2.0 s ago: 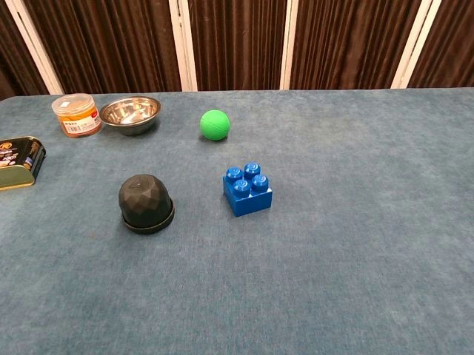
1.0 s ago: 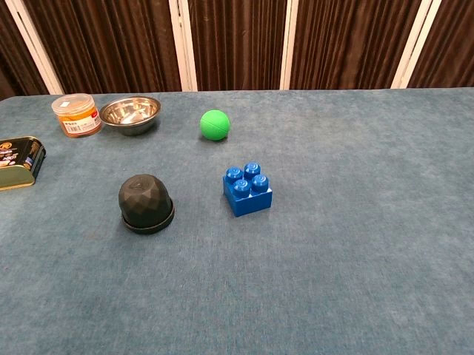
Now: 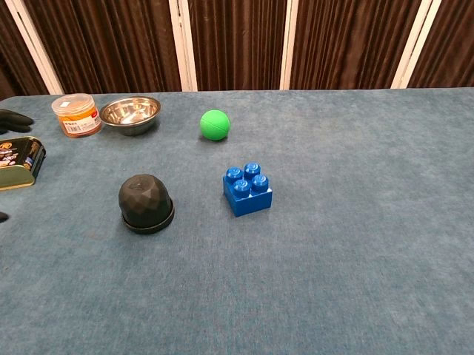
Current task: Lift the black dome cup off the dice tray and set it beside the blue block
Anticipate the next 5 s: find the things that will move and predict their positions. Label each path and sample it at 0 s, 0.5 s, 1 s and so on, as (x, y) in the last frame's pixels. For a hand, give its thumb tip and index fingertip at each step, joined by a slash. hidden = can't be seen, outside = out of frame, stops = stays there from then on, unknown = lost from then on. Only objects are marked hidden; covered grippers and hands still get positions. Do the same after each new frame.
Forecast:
black faceted dome cup: (145, 201) (145, 201) (145, 201) (145, 201) (145, 201) (146, 202) (145, 201) (139, 186) (119, 129) (74, 98) (84, 104)
round black dice tray: (148, 214) (148, 214) (148, 214) (148, 214) (148, 214) (149, 214) (148, 214) (143, 198) (124, 142) (76, 105) (92, 120)
white and black robot hand: (7, 217)/(33, 121) (56, 206)/(69, 123) (94, 220)/(104, 150) (121, 229)/(129, 161) (140, 229)/(147, 165) (148, 232)/(157, 173) (151, 232)/(157, 178) (145, 217)/(148, 162) (122, 166)/(126, 101) (67, 137)/(104, 73) (79, 141)/(108, 80)

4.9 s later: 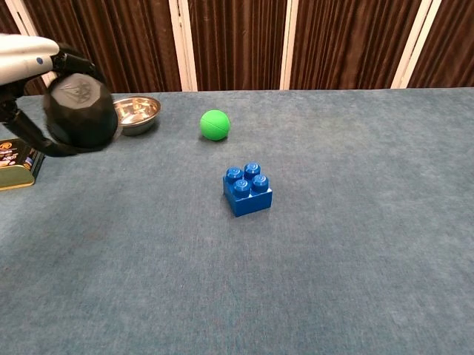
black faceted dome cup: (81, 110) (96, 79) (72, 88) (17, 85) (48, 109) (30, 75) (58, 118) (83, 146) (107, 173) (128, 191) (138, 196)
round black dice tray: (85, 124) (118, 105) (92, 114) (20, 92) (58, 130) (42, 99) (65, 135) (90, 160) (111, 186) (130, 203) (141, 208)
white and black robot hand: (76, 151)/(106, 83) (95, 104)/(118, 69) (74, 131)/(97, 69) (8, 130)/(46, 63) (52, 156)/(60, 71) (34, 117)/(41, 55) (58, 160)/(64, 78) (89, 181)/(94, 118) (111, 205)/(117, 147) (132, 221)/(137, 167) (145, 223)/(151, 171)

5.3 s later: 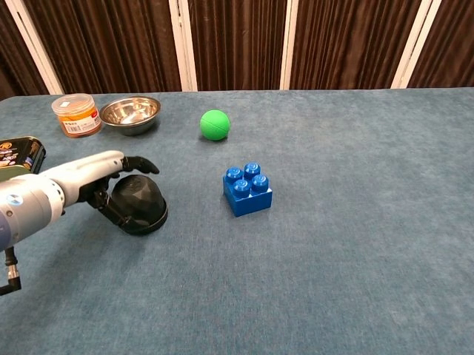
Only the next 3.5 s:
black faceted dome cup: (139, 201) (139, 204) (141, 199) (160, 172) (194, 197) (203, 204) (200, 204) (199, 204)
white and black robot hand: (148, 224)/(159, 172) (146, 214)/(156, 164) (148, 207)/(157, 167) (167, 178)/(174, 143) (201, 204)/(208, 168) (200, 224)/(211, 168) (177, 208)/(200, 126) outside

